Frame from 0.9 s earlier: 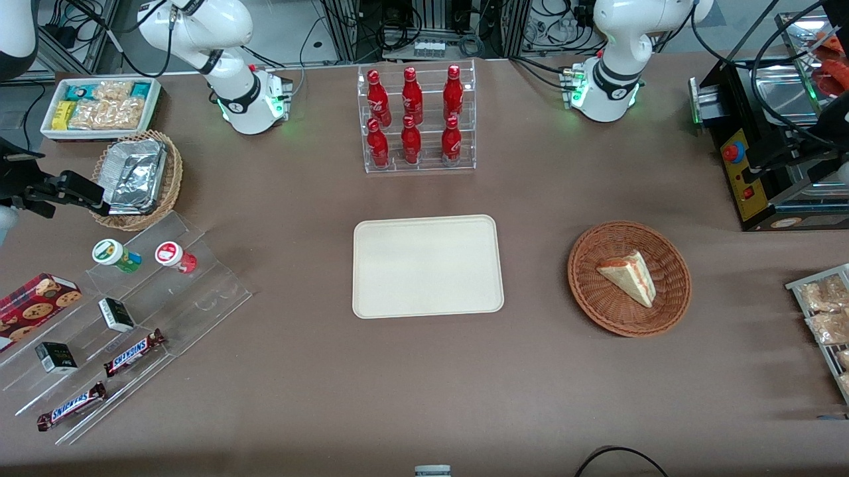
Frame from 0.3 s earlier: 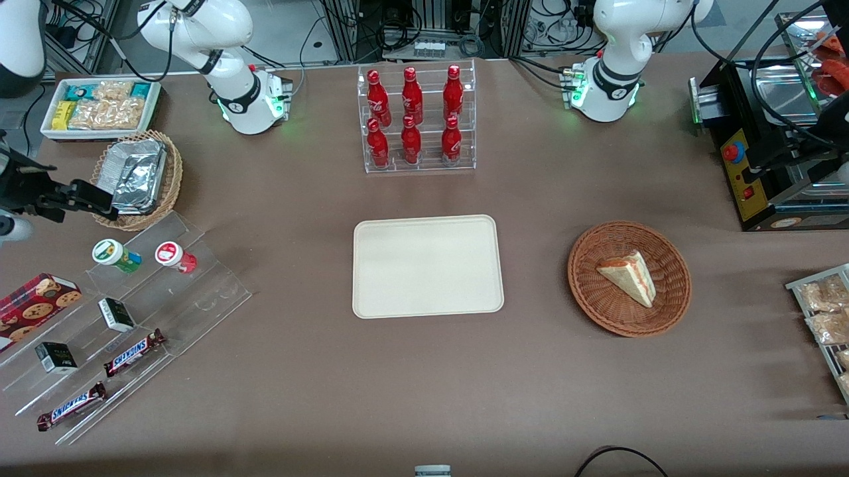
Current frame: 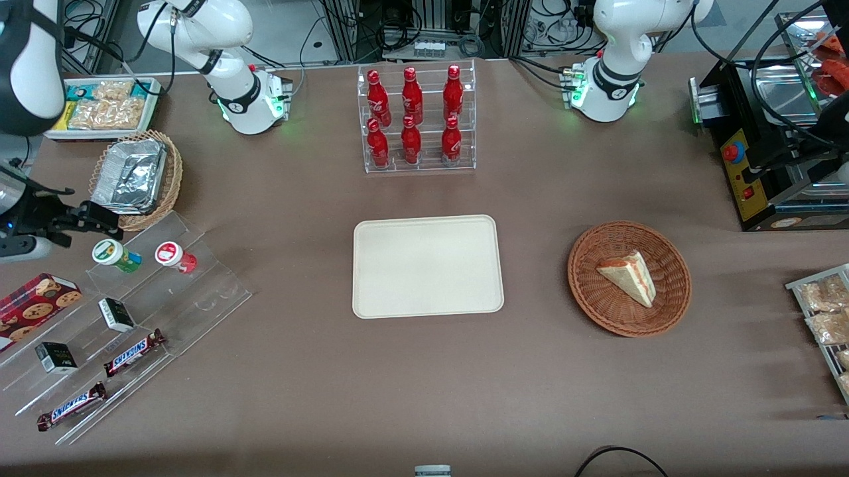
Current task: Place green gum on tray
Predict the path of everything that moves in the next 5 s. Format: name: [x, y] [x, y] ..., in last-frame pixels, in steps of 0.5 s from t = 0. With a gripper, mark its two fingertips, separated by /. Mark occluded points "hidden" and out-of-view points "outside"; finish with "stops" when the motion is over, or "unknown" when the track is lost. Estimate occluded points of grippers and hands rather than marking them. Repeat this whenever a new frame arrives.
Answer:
green gum bottle with white lid: [115, 254] [115, 254] [115, 254] [115, 254] [115, 254] [115, 254] [112, 257] [94, 243] [170, 227] hidden hidden
gripper: [74, 242]/[121, 236] [65, 272]/[111, 251] [70, 272]/[114, 251] [83, 268]/[124, 247] [87, 265]/[127, 245] [94, 266]/[130, 247] [96, 264]/[121, 252] [76, 252]/[103, 237] [149, 231]/[177, 219] [267, 224]/[296, 220] [372, 243]/[398, 245]

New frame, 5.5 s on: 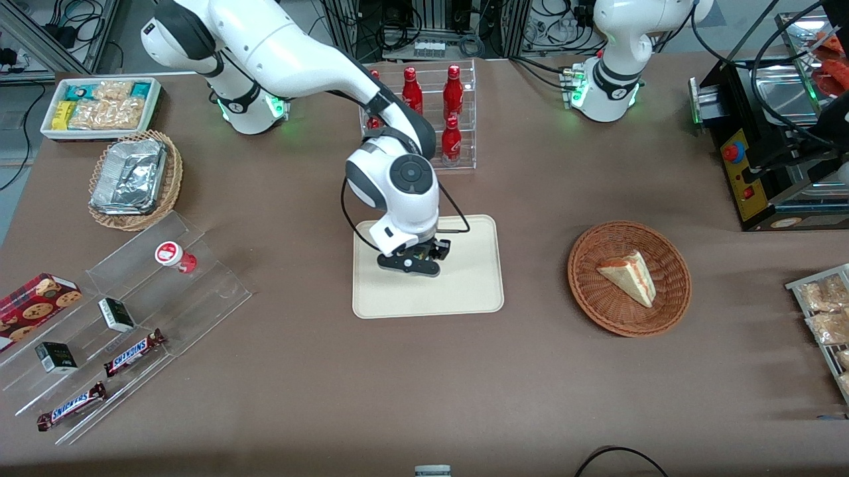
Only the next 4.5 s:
gripper: [409, 258]/[431, 262] [412, 259]/[434, 263] [412, 259]/[434, 263] [410, 259]/[434, 263] [402, 259]/[437, 266] [340, 242]/[382, 248] [233, 220]/[278, 229] [131, 207]/[178, 211] [85, 209]/[132, 214] [50, 204]/[100, 204]

